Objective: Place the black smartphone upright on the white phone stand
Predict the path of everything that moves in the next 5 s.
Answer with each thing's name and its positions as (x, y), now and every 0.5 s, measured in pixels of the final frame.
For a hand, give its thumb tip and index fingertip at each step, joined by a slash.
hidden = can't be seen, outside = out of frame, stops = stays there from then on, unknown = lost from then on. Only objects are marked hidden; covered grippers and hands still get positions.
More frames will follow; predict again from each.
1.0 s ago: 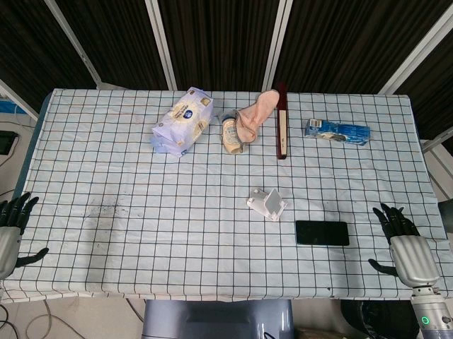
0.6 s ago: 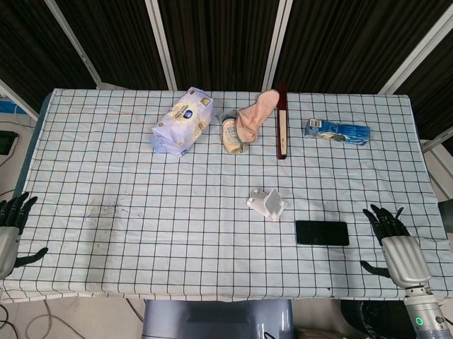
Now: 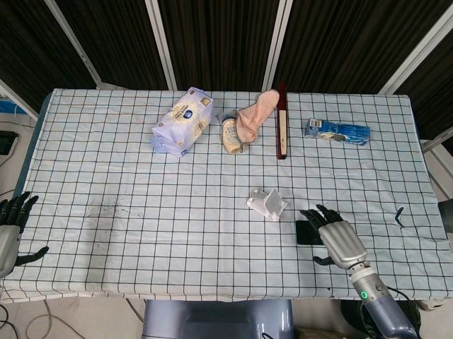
black smartphone: (322, 233) (322, 233) (322, 233) (322, 233) (322, 233) (322, 233) (322, 233) (322, 234) (323, 235) (312, 207) (282, 203)
right robot hand: (314, 258)/(300, 211) (307, 255)/(296, 215) (314, 251)/(306, 217) (319, 249)/(312, 217) (320, 247)/(315, 217) (320, 247)/(316, 218) (320, 246)/(317, 218) (320, 247)/(318, 220) (321, 249)/(320, 222) (306, 222)/(314, 197) (277, 215)/(290, 191)

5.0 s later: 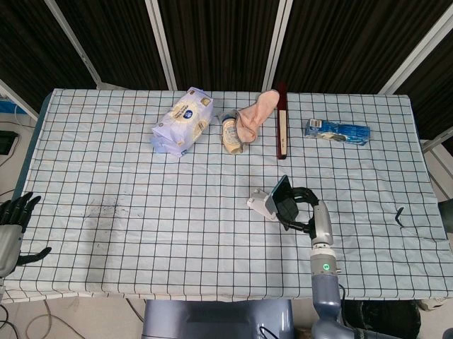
black smartphone: (282, 203) (282, 197) (278, 195) (278, 194) (278, 194) (277, 194) (278, 195) (277, 197) (276, 198) (274, 199) (272, 199)
right robot hand: (277, 215)/(290, 191) (273, 209)/(287, 186) (270, 206)/(282, 185) (273, 206)/(284, 184) (273, 206)/(283, 184) (270, 206)/(278, 184) (271, 207)/(278, 185) (270, 208)/(277, 187) (269, 209)/(275, 187) (267, 210)/(274, 188) (264, 212)/(273, 189)

